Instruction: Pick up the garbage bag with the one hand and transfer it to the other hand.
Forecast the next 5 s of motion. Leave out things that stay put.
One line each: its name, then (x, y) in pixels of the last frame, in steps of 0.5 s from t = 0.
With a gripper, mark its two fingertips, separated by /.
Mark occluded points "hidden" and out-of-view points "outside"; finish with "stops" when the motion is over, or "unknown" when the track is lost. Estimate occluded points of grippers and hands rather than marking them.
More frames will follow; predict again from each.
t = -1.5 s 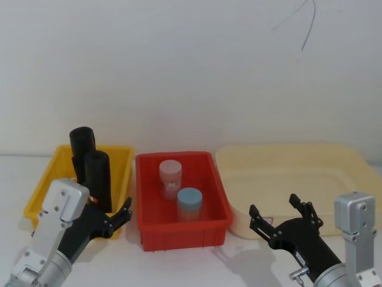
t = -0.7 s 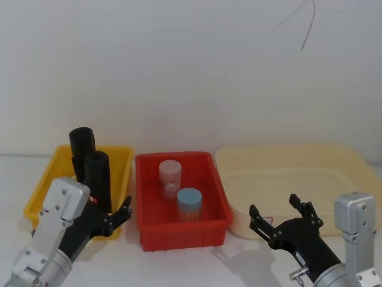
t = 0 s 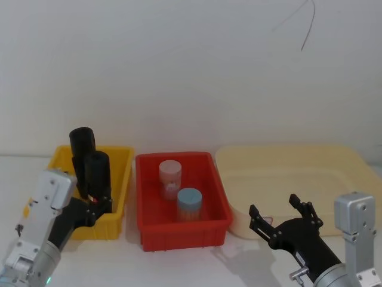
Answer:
black garbage bag roll: (98, 182) (100, 182) (102, 181) (104, 180) (106, 176) (119, 156) (145, 142) (187, 141) (229, 151) (258, 158) (269, 161)
robot's left gripper: (68, 173)/(108, 189) (67, 172)/(106, 186) (85, 166)/(122, 178) (97, 159)/(127, 167) (101, 152)/(120, 157) (113, 127)/(132, 135) (148, 110)/(167, 121) (193, 111)/(210, 124) (238, 121)/(254, 134) (266, 128)/(281, 140) (274, 130)/(289, 141)

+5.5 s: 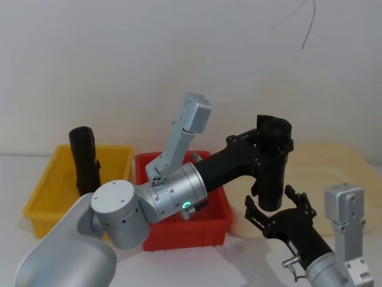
black garbage bag roll: (272, 163) (272, 163) (276, 160) (289, 160) (310, 164) (317, 155) (305, 174) (323, 191) stops
robot's left gripper: (277, 130)/(292, 142) (277, 130)/(292, 142) (277, 130)/(293, 142) (272, 126)/(298, 147) (270, 125)/(299, 149) (270, 125)/(299, 149) (270, 125)/(299, 149) (268, 125)/(298, 147) (245, 115)/(277, 137) (210, 102)/(245, 123) (169, 90)/(207, 109)
robot's right gripper: (247, 202)/(284, 191) (251, 187)/(284, 179) (257, 180)/(277, 176) (260, 177)/(279, 174) (279, 171)/(297, 170) (294, 158)/(312, 157) (305, 150)/(337, 149) (324, 131)/(363, 130) (300, 132)/(340, 127) (248, 157)/(285, 147) (208, 178)/(243, 164)

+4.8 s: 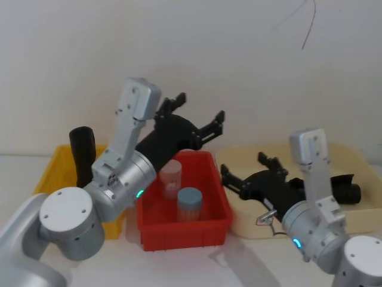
robot's left gripper: (187, 95)/(224, 114) (140, 84)/(181, 102) (88, 75)/(133, 91) (52, 68)/(101, 84) (39, 66)/(90, 82) (36, 65)/(87, 81) stops
robot's right gripper: (223, 170)/(258, 158) (194, 188)/(228, 173) (185, 202)/(217, 186) (176, 213)/(206, 195) (172, 218)/(201, 200) (172, 212)/(201, 195) (177, 198)/(196, 188) (184, 195)/(189, 192) (186, 192)/(190, 191) (178, 193)/(194, 184) (169, 200)/(198, 184)

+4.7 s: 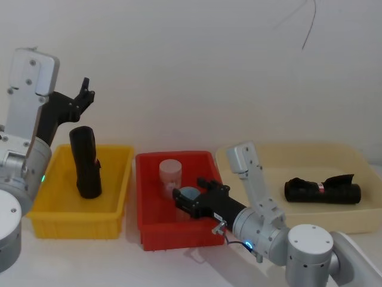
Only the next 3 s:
toothpick jar with blue lid: (188, 204) (188, 204) (188, 204) (190, 198) (192, 191) (221, 177) (251, 163)
robot's right gripper: (174, 195)/(195, 183) (169, 201)/(198, 186) (168, 204)/(196, 189) (171, 201)/(190, 191) (178, 180)/(197, 171) (214, 136)/(234, 129) (244, 142)/(264, 135)

